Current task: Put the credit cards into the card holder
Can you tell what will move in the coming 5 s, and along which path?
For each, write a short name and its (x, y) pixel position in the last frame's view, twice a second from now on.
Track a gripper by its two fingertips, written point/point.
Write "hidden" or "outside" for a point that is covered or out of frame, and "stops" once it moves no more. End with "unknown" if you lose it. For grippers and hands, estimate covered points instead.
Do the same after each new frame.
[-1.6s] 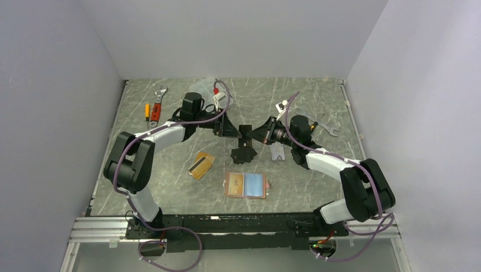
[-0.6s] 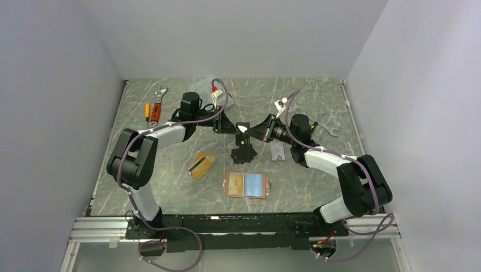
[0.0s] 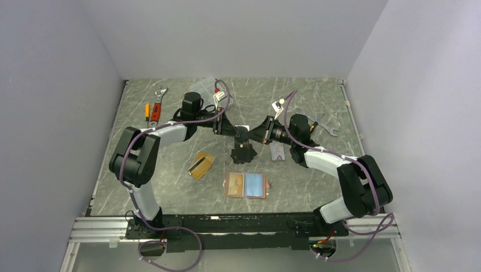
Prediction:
robot's right gripper: (243, 135)/(244, 135) (237, 144)/(238, 144) (247, 138)/(247, 138) (250, 134)/(250, 134) (253, 131)/(253, 131) (259, 115)/(259, 115) (257, 118)/(260, 119) (253, 122)/(254, 123) stops

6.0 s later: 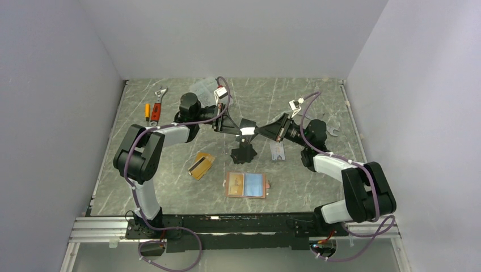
black credit card: (247, 131) (246, 129) (245, 129) (245, 130) (252, 146) (255, 150) (256, 150) (252, 143) (246, 139) (243, 137) (242, 134)
robot's left gripper: (241, 133)/(241, 133) (240, 132)/(240, 132) (240, 132)/(240, 132) (240, 132)/(240, 132) (241, 146)/(241, 145) (241, 151)/(242, 151) (240, 153)/(246, 153) (236, 132)/(241, 135) (240, 138)/(241, 139) (241, 138)/(241, 138) (241, 134)/(241, 134)
robot's right gripper: (255, 130)/(255, 130) (255, 132)/(255, 133) (255, 128)/(255, 129) (254, 127)/(254, 128) (260, 145)/(260, 145) (264, 149)/(265, 149) (266, 145)/(266, 146) (260, 140)/(260, 140) (252, 134)/(252, 134) (249, 131)/(249, 131) (244, 133)/(245, 133)

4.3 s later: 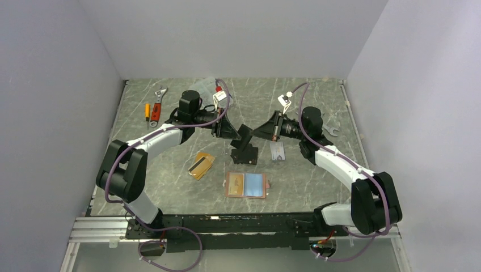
black credit card: (243, 137) (243, 135) (246, 142) (257, 168) (264, 181) stops
robot's left gripper: (241, 139)/(241, 139) (241, 135)/(241, 135) (241, 135)/(241, 135) (232, 146)/(235, 146) (230, 169)/(235, 171) stops
robot's right gripper: (250, 133)/(250, 133) (244, 137)/(244, 137) (249, 129)/(249, 129) (259, 164)/(260, 164) (267, 178)/(267, 178) stops

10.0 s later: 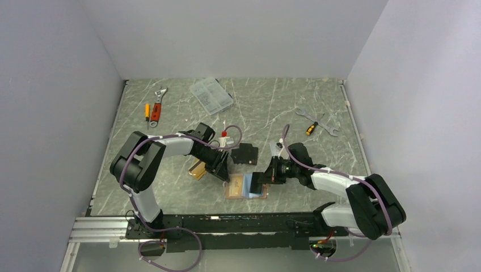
brown card holder with clear sleeves: (246, 186) (244, 185) (243, 184) (243, 184) (243, 185) (243, 185) (243, 185) (243, 185) (242, 185) (240, 183) (228, 176)
robot's left gripper: (226, 179)/(229, 181) (225, 178)/(229, 180) (228, 172)/(231, 174) (234, 182)/(237, 185) (236, 182)/(240, 186) (238, 182)/(241, 185) (238, 181)/(240, 184) (238, 181)/(240, 184) (238, 181)/(240, 184) (238, 181)/(241, 184) (223, 168)/(231, 173)
robot's right gripper: (258, 180)/(258, 181) (255, 180)/(255, 180) (252, 175)/(252, 175) (251, 176)/(251, 176) (251, 174)/(251, 175) (252, 174)/(252, 174) (258, 178)/(258, 178) (258, 183)/(259, 183) (259, 187)/(259, 187) (255, 186)/(255, 186) (251, 178)/(251, 178)

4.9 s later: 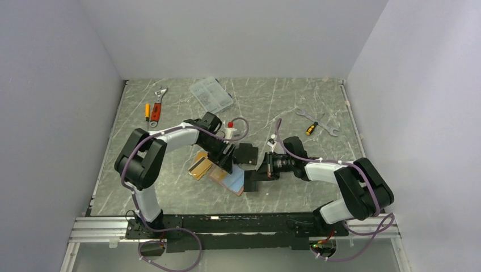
black credit card: (250, 181) (246, 180) (247, 187) (247, 192) (244, 187) (241, 181) (242, 183) (238, 180) (241, 180) stops
brown card holder with clear sleeves: (228, 176) (228, 176) (229, 176) (230, 176) (229, 175) (236, 179) (235, 180) (236, 181) (238, 181) (240, 182) (242, 184)
robot's left gripper: (225, 168)/(232, 173) (223, 171)/(230, 175) (225, 174)/(230, 177) (226, 174)/(230, 177) (227, 175)/(231, 178) (234, 178)/(237, 181) (226, 174)/(230, 176) (215, 177)/(221, 179) (214, 180)/(220, 181) (221, 182)/(225, 182) (223, 183)/(225, 183)
robot's right gripper: (251, 178)/(252, 178) (247, 177)/(247, 177) (248, 188)/(248, 188) (248, 190)/(248, 190) (245, 185)/(245, 185) (243, 178)/(243, 178) (243, 180)/(243, 180) (239, 177)/(239, 177) (242, 172)/(242, 172) (246, 178)/(246, 178) (243, 178)/(244, 178)

